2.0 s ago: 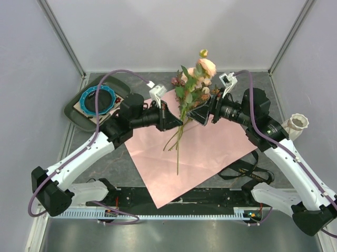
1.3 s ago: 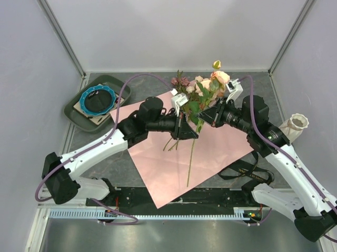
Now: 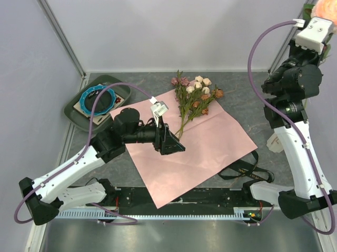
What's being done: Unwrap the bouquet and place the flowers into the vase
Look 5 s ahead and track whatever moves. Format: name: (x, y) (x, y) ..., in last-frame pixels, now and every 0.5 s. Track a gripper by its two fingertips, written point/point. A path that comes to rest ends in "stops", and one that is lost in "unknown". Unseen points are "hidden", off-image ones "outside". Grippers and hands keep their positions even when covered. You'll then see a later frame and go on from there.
peach rose stem: (321, 37) (319, 56) (318, 77) (316, 90) (312, 91) stops
cream rose stem: (191, 103) (191, 103) (191, 103) (191, 103) (191, 103) (191, 103) (191, 103) (191, 103) (191, 103) (191, 90) (199, 85)
robot's left gripper: (180, 141)/(185, 148) (179, 142)/(184, 149) (181, 140)/(187, 147) (177, 139)/(185, 146) (170, 132)/(177, 135) (168, 135)/(174, 134) (181, 127)/(184, 126) (180, 126)/(182, 126) (183, 127)/(183, 127) (182, 116)/(182, 116) (183, 115)/(183, 115)
robot's right gripper: (328, 44)/(328, 44) (332, 58)/(332, 58) (322, 82)/(322, 82) (299, 94)/(317, 109) (300, 92)/(321, 108) (238, 110)/(256, 111) (230, 122)/(246, 125) (206, 139)/(220, 139) (207, 137)/(221, 138) (203, 137)/(218, 138) (187, 125)/(201, 126)

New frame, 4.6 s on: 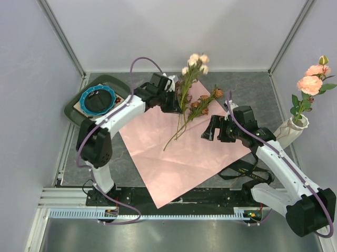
cream rose stem: (191, 85) (200, 85) (222, 78) (271, 77) (312, 88) (320, 74) (323, 80) (321, 98) (320, 110) (319, 113) (319, 113)
robot's left gripper: (182, 113)/(182, 113) (184, 116)/(184, 116) (193, 123)/(193, 123) (197, 129)/(199, 131) (190, 125)/(196, 131) (190, 124)/(195, 130) (190, 124)/(195, 130) (189, 123)/(195, 129) (189, 123)/(195, 128) (186, 122)/(194, 127) (184, 132)/(191, 134)
robot's right gripper: (202, 136)/(216, 137) (187, 121)/(201, 122) (195, 100)/(203, 101) (209, 107)/(209, 107) (319, 91)/(319, 91) (324, 74)/(324, 74) (336, 75)/(336, 75) (318, 106)/(318, 106) (295, 111)/(313, 127) (258, 125)/(275, 137) (229, 118)/(243, 125)

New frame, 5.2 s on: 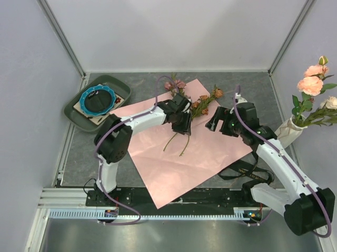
mauve rose stem: (181, 105) (182, 104) (186, 98) (190, 88) (193, 83) (229, 71) (302, 43) (314, 42) (319, 46) (321, 50) (317, 63)
robot's left gripper: (185, 134)/(190, 134) (187, 128)/(188, 128) (185, 125)/(185, 125) (188, 125)/(188, 125) (188, 125)/(188, 125) (185, 117)/(190, 118) (172, 120)/(177, 120) stops
robot's right gripper: (207, 125)/(222, 129) (209, 126)/(225, 130) (205, 128)/(220, 130) (183, 115)/(193, 115) (184, 108)/(186, 108) (213, 94)/(213, 94) (304, 71)/(304, 71) (310, 67)/(310, 67) (312, 78)/(312, 78) (315, 79)/(315, 79) (307, 95)/(307, 95)

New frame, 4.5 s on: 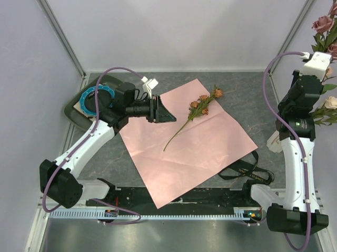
mauve rose stem: (321, 50) (318, 63) (313, 74) (315, 81) stops
robot's left gripper: (172, 118)/(176, 119) (172, 118)/(176, 119) (173, 119)/(176, 119) (173, 118)/(176, 119) (171, 120)/(178, 119) (168, 125)/(177, 123) (183, 119)/(187, 121) (180, 124)/(184, 126) (179, 122)/(188, 126) (187, 129)/(192, 132) (188, 131)/(188, 131)
robot's right gripper: (315, 79)/(315, 79) (308, 94)/(308, 94) (302, 105)/(302, 105) (298, 110)/(317, 118) (281, 103)/(304, 113) (233, 127)/(250, 131) (218, 134)/(233, 138) (216, 134)/(231, 137) (216, 136)/(229, 140) (216, 136)/(230, 141) (218, 135)/(232, 142)

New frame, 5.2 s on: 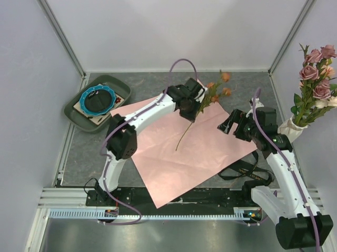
orange rose stem: (207, 102) (215, 93) (215, 88) (217, 89) (222, 81) (227, 67) (307, 90) (313, 67) (320, 59) (322, 74) (318, 99)
robot's left gripper: (194, 121)/(194, 121) (199, 121)/(199, 121) (202, 120)/(202, 120) (201, 121)/(201, 121) (202, 121)/(202, 121) (203, 120)/(205, 121) (198, 116)/(205, 121) stops
robot's right gripper: (218, 127)/(233, 132) (201, 113)/(211, 116) (203, 98)/(209, 100) (205, 102)/(213, 105) (207, 102)/(213, 104) (211, 96)/(211, 96) (305, 89)/(305, 89) (304, 87)/(304, 87) (325, 71)/(325, 71) (322, 86)/(322, 86) (306, 111)/(306, 111)

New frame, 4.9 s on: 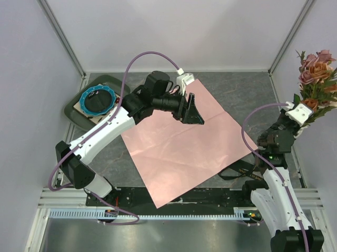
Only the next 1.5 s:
orange rose stem: (318, 97) (319, 117) (319, 120) (319, 120)
robot's left gripper: (197, 118)/(204, 122) (197, 118)/(204, 122) (197, 117)/(204, 122) (187, 125)/(195, 130)
robot's right gripper: (307, 109)/(307, 109) (295, 112)/(311, 128) (266, 124)/(281, 139) (235, 133)/(251, 141)

